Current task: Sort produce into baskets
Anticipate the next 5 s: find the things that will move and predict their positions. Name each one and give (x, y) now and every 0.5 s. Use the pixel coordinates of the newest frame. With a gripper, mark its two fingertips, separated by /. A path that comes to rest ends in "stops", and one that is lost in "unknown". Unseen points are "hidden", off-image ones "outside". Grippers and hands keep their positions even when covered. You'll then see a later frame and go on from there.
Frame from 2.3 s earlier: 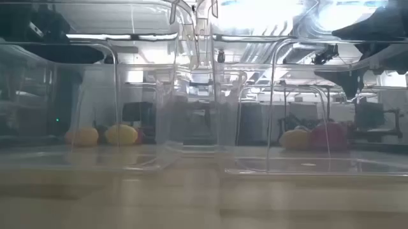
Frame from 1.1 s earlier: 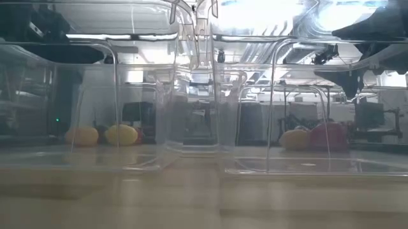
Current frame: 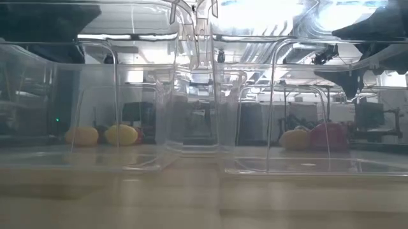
small orange fruit: (82, 136) (82, 136) (82, 136) (82, 136) (82, 136) (82, 135) (135, 62) (178, 56) (189, 51) (208, 122) (210, 133)
robot's left gripper: (104, 13)/(104, 13) (117, 65)/(117, 65) (82, 101)/(84, 101) (75, 106)/(90, 105) (74, 126)/(92, 129) (75, 136)/(86, 139) (136, 71)/(144, 63) (191, 62)/(198, 50) (205, 54)/(212, 40) (206, 47)/(215, 25) (169, 16)/outside
robot's right gripper: (331, 38)/(315, 73) (331, 38)/(315, 73) (331, 38)/(315, 73) (331, 38)/(315, 73) (331, 38)/(315, 73) (331, 38)/(315, 73) (331, 38)/(315, 73) (331, 38)/(315, 73) (331, 38)/(315, 73) (331, 39)/(315, 73) (322, 30)/(318, 63)

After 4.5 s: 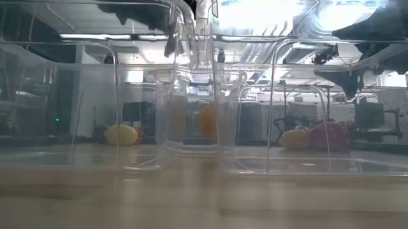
small orange fruit: (208, 122) (210, 133) (211, 138) stops
oval orange fruit: (295, 140) (295, 140) (295, 140) (295, 140) (293, 140) (275, 104) (235, 52) (211, 58) (196, 92) (184, 135) (185, 135)
robot's left gripper: (206, 47)/(215, 25) (169, 16)/outside (155, 26)/(164, 6) (154, 29)/(162, 7) (139, 11)/outside (137, 12)/outside (136, 16)/outside (137, 15)/outside (137, 15)/outside (114, 52)/(133, 43) (104, 106)/(124, 109)
robot's right gripper: (331, 39)/(315, 73) (322, 30)/(318, 63) (281, 51)/(296, 78) (277, 100)/(291, 107) (294, 137)/(300, 136) (281, 117)/(285, 119) (226, 41)/(230, 53) (205, 55)/(212, 72) (200, 47)/(210, 72) (210, 18)/(217, 46) (212, 21)/(219, 48)

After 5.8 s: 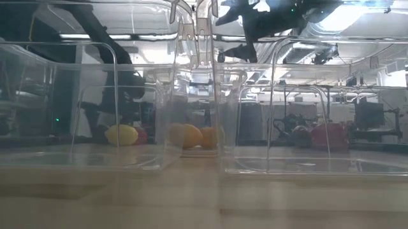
dark avocado: (103, 134) (104, 78) (106, 23) (100, 2) (99, 4) (107, 6) (117, 8) (127, 9) (132, 8) stops
robot's left gripper: (93, 132)/(114, 137) (104, 124)/(117, 126) (124, 38)/(134, 28) (111, 3)/outside (114, 6)/outside (117, 13)/outside (123, 10)/outside (135, 17)/outside (145, 6)/outside stops
robot's right gripper: (212, 26)/(220, 53) (212, 27)/(220, 53) (213, 30)/(221, 56) (214, 32)/(222, 60) outside/(206, 13) outside outside outside/(222, 8) outside/(226, 22) outside/(227, 24) outside/(227, 25)

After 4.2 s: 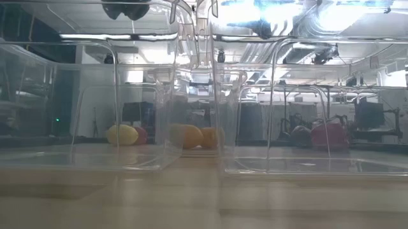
dark avocado: (133, 6) (133, 7) (133, 7) (132, 13) (117, 48) (102, 80) (101, 88) (95, 86) (92, 88) (96, 97) (99, 106)
robot's left gripper: (145, 6)/outside (144, 7)/outside (145, 9)/outside (145, 9)/outside (112, 57)/(119, 52) (93, 93)/(106, 91) (104, 86)/(118, 78) (88, 87)/(104, 82) (86, 93)/(101, 91) (84, 113)/(99, 114) (97, 109)/(111, 106)
robot's right gripper: outside/(226, 24) outside/(227, 25) outside/(227, 25) outside/(227, 26) outside/(229, 30) (232, 25)/(246, 56) (241, 32)/(251, 61) (229, 27)/(243, 55) (210, 30)/(225, 58) outside/(225, 19) outside/(230, 16)

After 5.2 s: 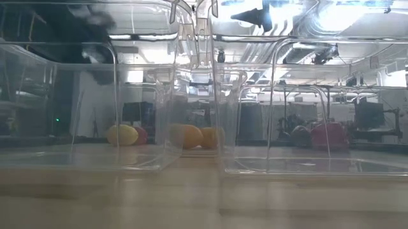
dark avocado: (105, 71) (125, 4) hidden hidden (138, 133) stops
yellow lemon: (122, 135) (122, 135) (122, 135) (122, 135) (122, 135) (122, 135) (122, 135) (123, 135) (126, 126) (129, 114) hidden
robot's left gripper: (105, 77)/(118, 68) (130, 11)/outside (108, 2)/outside (108, 15)/outside outside (122, 67)/(133, 66) (125, 113)/(131, 116) (117, 128)/(121, 131) (121, 130)/(126, 133) (134, 76)/(143, 74) (190, 33)/(197, 22)
robot's right gripper: outside/(230, 16) outside/(228, 12) outside/(229, 14) outside/(229, 13) outside outside outside outside outside outside outside

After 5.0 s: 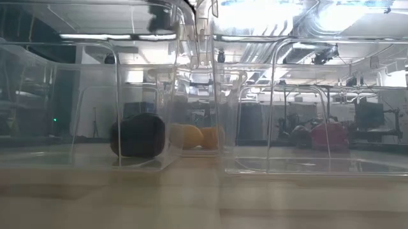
yellow lemon: hidden (216, 43) (207, 100) (188, 134) (192, 134) stops
red bell pepper: (328, 137) (328, 137) (328, 137) (328, 137) (328, 137) (329, 137) (330, 135) (292, 79) (240, 6) hidden (321, 46)
robot's left gripper: (190, 33)/(197, 22) (204, 51)/(213, 41) (204, 48)/(216, 34) (162, 14)/outside (141, 27)/(150, 8) (146, 6)/outside (145, 5)/outside outside outside outside outside
robot's right gripper: outside outside outside outside (302, 93)/(323, 94) (318, 129)/(328, 123) (330, 140)/(336, 133) (281, 83)/(292, 89) outside outside/(260, 12) (302, 47)/(319, 75)

